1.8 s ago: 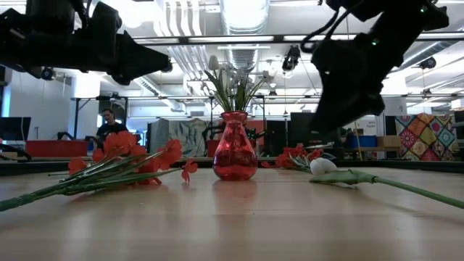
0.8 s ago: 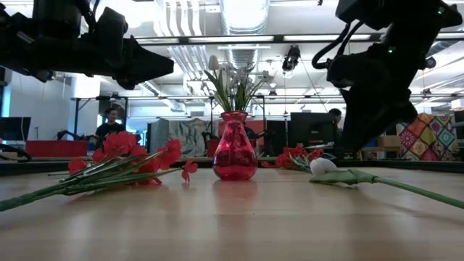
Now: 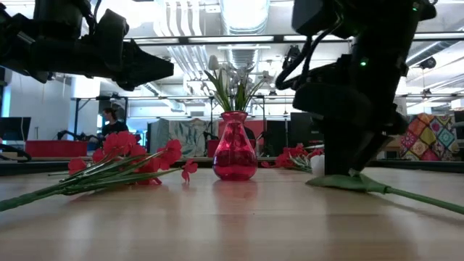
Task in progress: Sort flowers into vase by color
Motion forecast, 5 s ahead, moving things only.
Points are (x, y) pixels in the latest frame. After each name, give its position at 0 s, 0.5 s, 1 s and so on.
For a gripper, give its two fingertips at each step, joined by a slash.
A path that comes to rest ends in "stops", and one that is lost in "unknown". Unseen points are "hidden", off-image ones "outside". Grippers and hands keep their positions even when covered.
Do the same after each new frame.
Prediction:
white tulip with green stem: (380, 188) (352, 149) (256, 75) (235, 45) (237, 44) (234, 64) (233, 84) (233, 104) (233, 109) stops
red glass vase: (235, 149) (235, 149) (207, 157) (210, 157) (207, 157) (205, 157) (209, 157) (213, 157) (205, 157) stops
robot's left gripper: (172, 72)/(172, 68) (171, 71)/(172, 68) (160, 69)/(160, 67) (156, 67)/(156, 64) stops
robot's right gripper: (334, 187)/(346, 185) (277, 137)/(277, 137) (223, 38)/(223, 39) (220, 1)/(220, 1) (236, 1)/(236, 1) (231, 27)/(231, 27) (230, 53)/(231, 53) (229, 70)/(229, 70) (224, 72)/(228, 72) (224, 74)/(230, 74) (236, 71)/(241, 71)

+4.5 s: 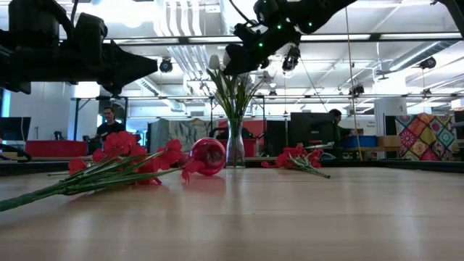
red glass vase: (207, 157) (205, 157) (204, 157) (203, 157) (208, 157) (214, 157) (208, 157) (211, 157) (226, 157) (241, 157) (242, 157)
robot's right gripper: (224, 74)/(230, 74) (236, 71)/(241, 71) (240, 66)/(247, 66) (249, 40)/(252, 40) (244, 52)/(244, 52) (238, 40)/(241, 41) (213, 80)/(222, 83) (200, 130)/(211, 132) (203, 141)/(208, 142) (229, 131)/(233, 132) (221, 137)/(231, 138)

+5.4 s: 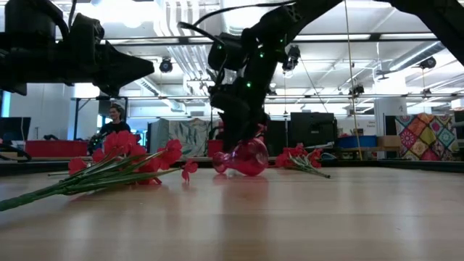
red glass vase: (243, 157) (258, 157) (252, 157) (252, 157) (254, 157) (250, 157) (246, 157) (241, 157) (242, 157) (246, 157) (254, 157)
robot's right gripper: (227, 151)/(237, 151) (230, 167)/(242, 168) (231, 170)/(236, 170) (227, 156)/(228, 156) (253, 128)/(256, 131) (264, 155)/(267, 160) (252, 148)/(255, 153) (239, 138)/(255, 149) (242, 144)/(261, 153) (242, 149)/(261, 158) (259, 164)/(274, 170)

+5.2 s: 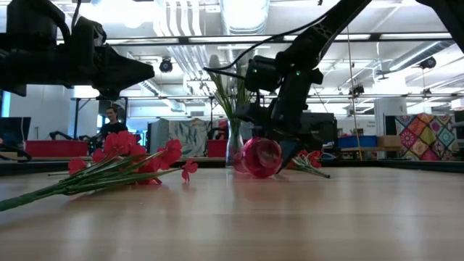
red glass vase: (259, 157) (225, 157) (229, 157) (234, 157) (234, 150) (234, 143) (228, 139) (226, 141) (234, 143) stops
robot's right gripper: (260, 166)/(274, 172) (240, 148)/(249, 154) (219, 136)/(239, 150) (213, 144)/(234, 160) (223, 165)/(239, 174) (225, 155)/(232, 160) (197, 121)/(202, 124) (208, 122)/(211, 125) (214, 127)/(217, 128) stops

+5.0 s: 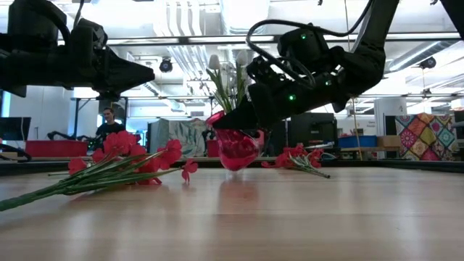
red glass vase: (234, 142) (238, 145) (244, 149) (244, 149) (244, 149) (244, 149) (239, 149) (232, 149) stops
robot's right gripper: (214, 125)/(217, 126) (217, 133)/(221, 134) (222, 138)/(227, 139) (230, 114)/(235, 117) (239, 75)/(242, 80) (269, 123)/(269, 123) (256, 170)/(256, 170) (257, 150)/(257, 151) (308, 146)/(320, 148) (296, 166)/(313, 165) (299, 169)/(303, 168)

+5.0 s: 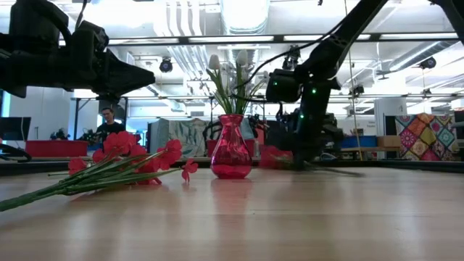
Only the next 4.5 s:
bunch of red flowers: (299, 162) (296, 131) (276, 52) (257, 13) (236, 13) (228, 36) (225, 54) (221, 69) (214, 76) (212, 77)
robot's left gripper: (154, 79)/(153, 76) (154, 79)/(153, 76) (154, 77)/(153, 74) (154, 77)/(153, 74) (154, 77)/(153, 74) (154, 77)/(153, 74) (154, 77)/(153, 74) (154, 78)/(153, 76) (154, 79)/(153, 76) (146, 115)/(148, 114)
robot's right gripper: (299, 169)/(303, 168) (316, 138)/(316, 138) (276, 62)/(276, 62) (250, 11)/(250, 11) (234, 1)/(234, 2) (224, 29)/(224, 30) (219, 42)/(220, 43) (216, 53)/(223, 60) (219, 50)/(227, 57) (229, 32)/(235, 40)

